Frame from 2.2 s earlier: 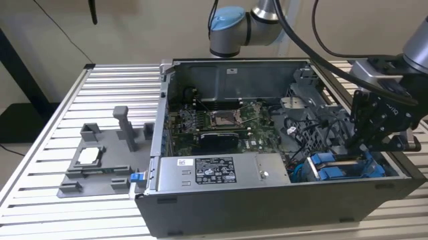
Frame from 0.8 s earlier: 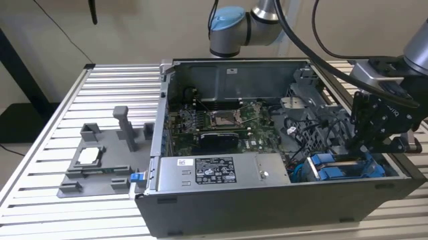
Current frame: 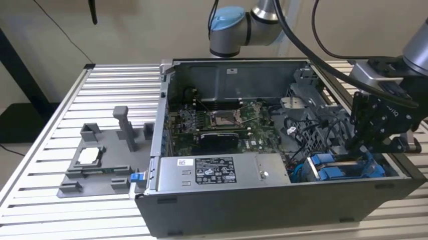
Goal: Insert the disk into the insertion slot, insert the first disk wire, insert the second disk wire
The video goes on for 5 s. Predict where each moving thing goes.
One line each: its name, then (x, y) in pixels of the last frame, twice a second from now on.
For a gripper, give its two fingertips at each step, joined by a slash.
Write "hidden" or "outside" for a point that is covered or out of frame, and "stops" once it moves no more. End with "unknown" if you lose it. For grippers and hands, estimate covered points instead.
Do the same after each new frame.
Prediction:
gripper: (350, 150)/(353, 155) (350, 150)/(353, 154) (350, 150)/(353, 154) (350, 149)/(352, 153) (349, 149)/(352, 153) (350, 149)/(352, 153) (350, 150)/(352, 154) (349, 152)/(351, 156) (348, 152)/(351, 157) (349, 148)/(354, 156) (355, 140)/(360, 148)

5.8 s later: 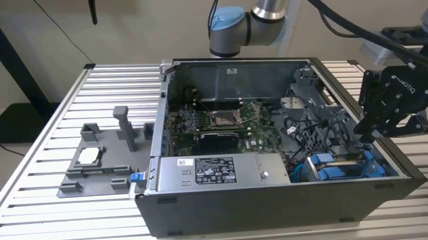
gripper: (359, 133)/(364, 141) (357, 132)/(362, 140) (356, 132)/(361, 140) (353, 131)/(358, 139) (349, 127)/(354, 135) (343, 122)/(348, 130) (337, 118)/(341, 125) (333, 117)/(337, 124) (329, 116)/(333, 123) (323, 117)/(328, 123) (319, 117)/(323, 124)

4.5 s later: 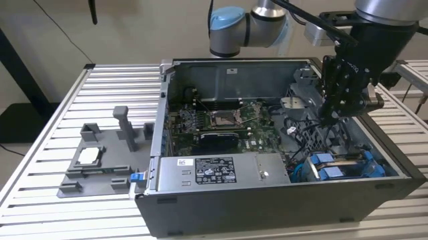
gripper: (323, 117)/(328, 123) (319, 117)/(323, 124) (315, 116)/(319, 123) (315, 118)/(319, 124) (315, 118)/(319, 124) (315, 119)/(320, 126) (316, 122)/(320, 128) (317, 125)/(319, 128) (318, 125)/(319, 127) (318, 125)/(319, 128) (321, 129)/(322, 131)

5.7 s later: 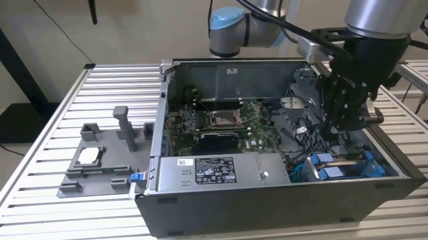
gripper: (326, 137)/(327, 139) (328, 140)/(330, 142) (328, 140)/(330, 142) (329, 140)/(330, 143) (330, 140)/(331, 142) (330, 140)/(332, 143) (331, 144)/(333, 146) (332, 146)/(333, 149) stops

